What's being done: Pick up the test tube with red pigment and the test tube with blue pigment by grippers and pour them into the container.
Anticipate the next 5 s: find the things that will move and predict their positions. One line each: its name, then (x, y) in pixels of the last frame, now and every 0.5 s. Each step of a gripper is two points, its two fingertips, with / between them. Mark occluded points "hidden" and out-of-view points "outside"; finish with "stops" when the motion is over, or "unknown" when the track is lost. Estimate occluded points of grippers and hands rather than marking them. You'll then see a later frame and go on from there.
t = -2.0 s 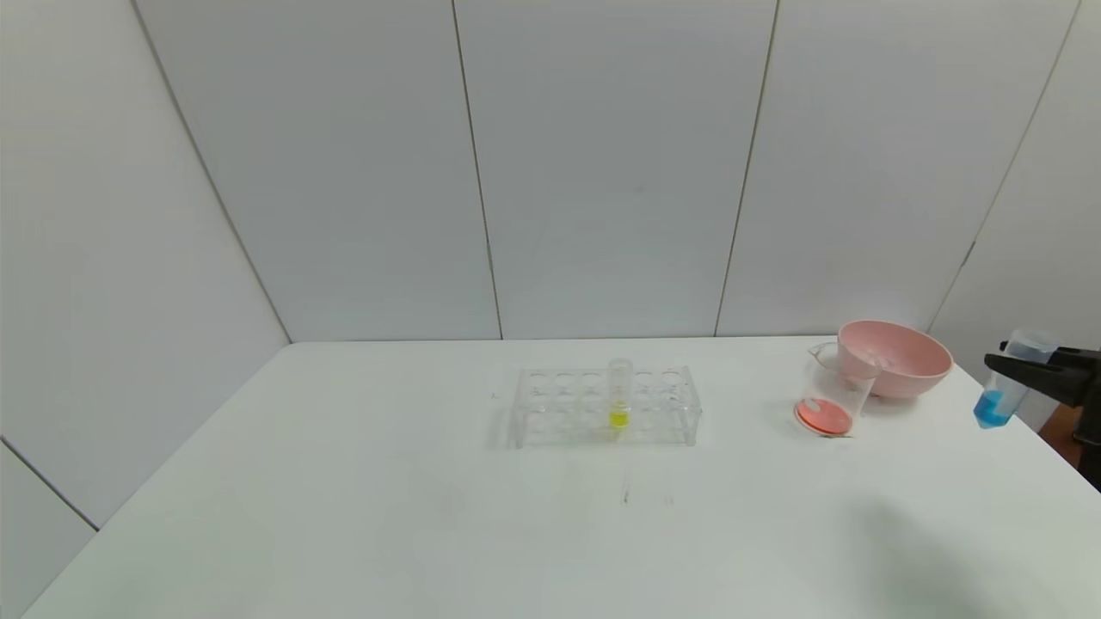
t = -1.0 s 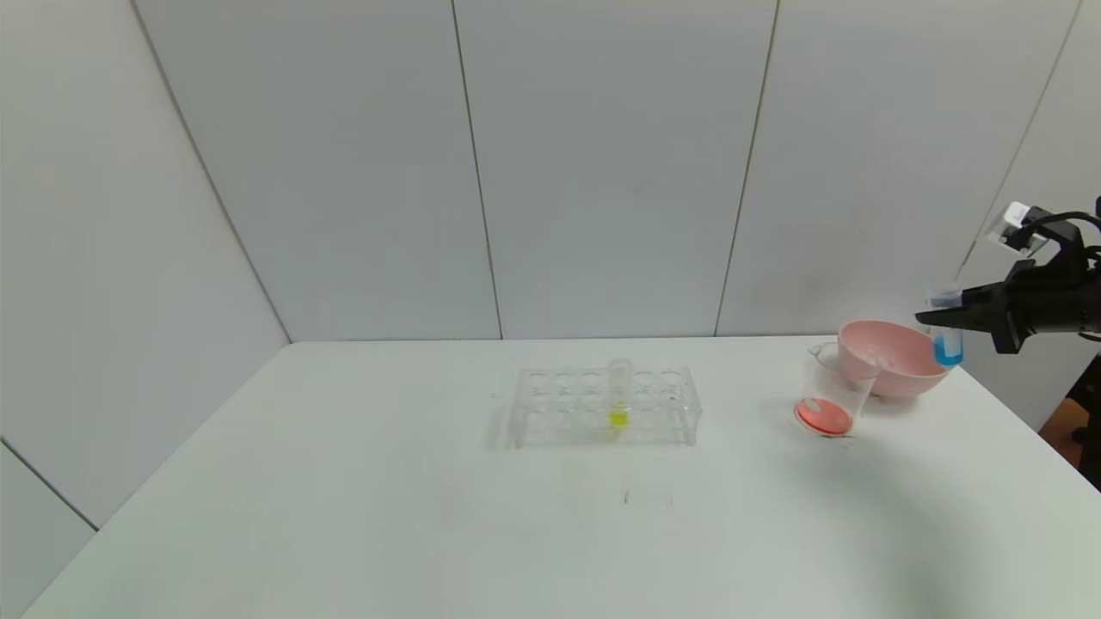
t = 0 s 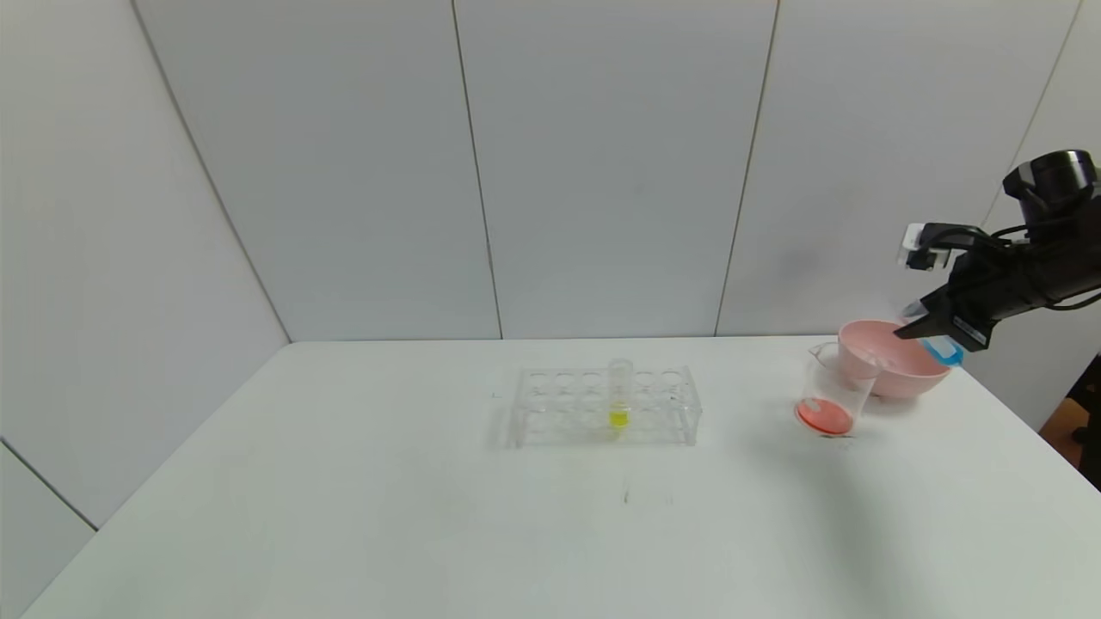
test tube for blue pigment: (931, 334) (934, 338) (929, 340) (921, 344) (916, 346) (924, 346) (934, 343) (955, 320) (953, 314) (949, 311) (932, 311)
robot's right gripper: (900, 331)/(905, 316) (904, 340)/(908, 324) (904, 344)/(908, 327) (893, 348)/(896, 330) (891, 352)/(892, 334) (896, 357)/(896, 338) (906, 350)/(903, 331) (922, 336)/(916, 316) (931, 326)/(922, 306) (923, 327)/(914, 307) (899, 327)/(893, 307)

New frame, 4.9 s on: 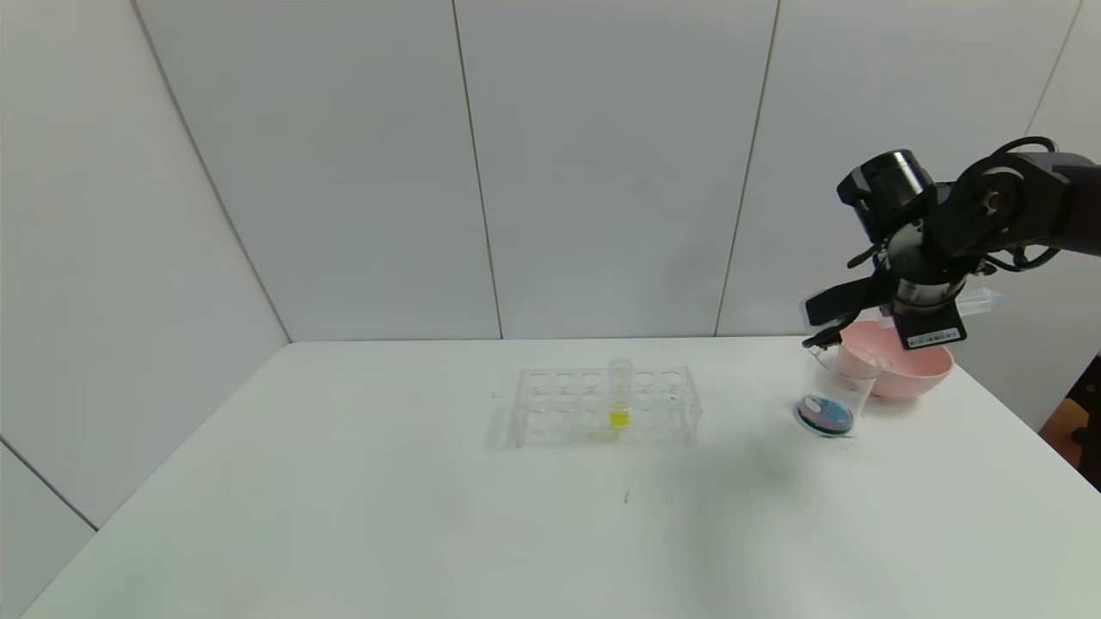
test tube for blue pigment: (946, 308) (901, 323) (874, 339) (877, 331) (947, 345) (943, 321) (928, 302) (916, 314) (904, 336) (904, 355) (905, 354)
robot's right gripper: (918, 324)/(910, 304) (860, 333)/(862, 315) (846, 329)/(855, 319) (853, 310)/(866, 303) (935, 320)/(950, 314) (940, 306)/(956, 302) (921, 278)/(937, 276) (910, 291)/(925, 289) (901, 297)/(926, 294) (884, 297)/(926, 292) (808, 288)/(858, 282)

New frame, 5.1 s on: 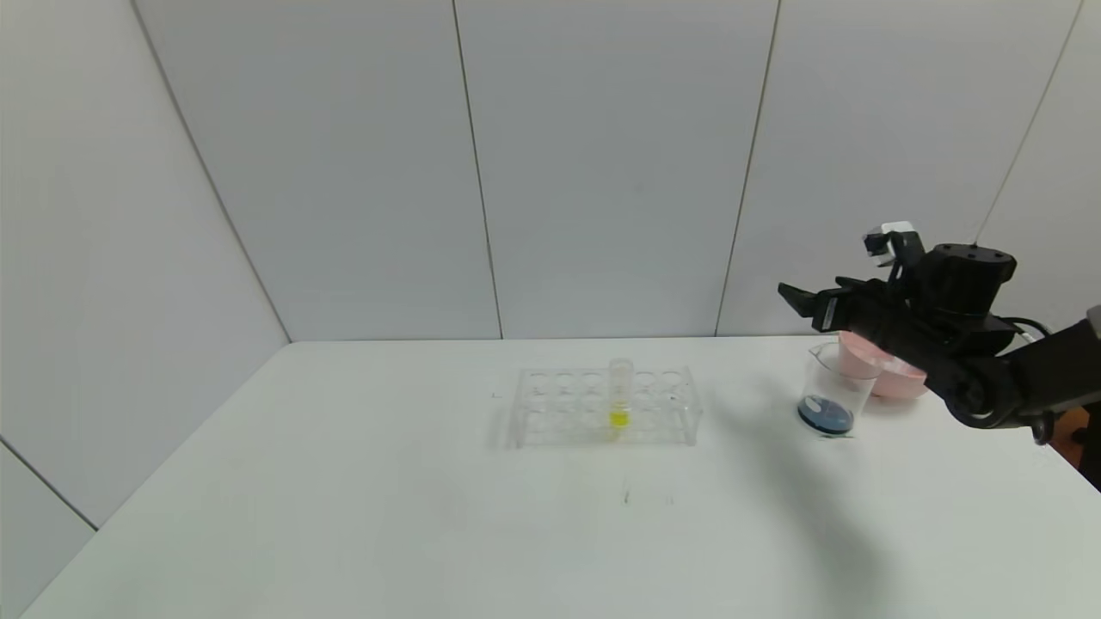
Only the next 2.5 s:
robot's right gripper: (790, 286)/(844, 280) (793, 286)/(861, 281) (915, 250)/(1011, 248) outside outside outside

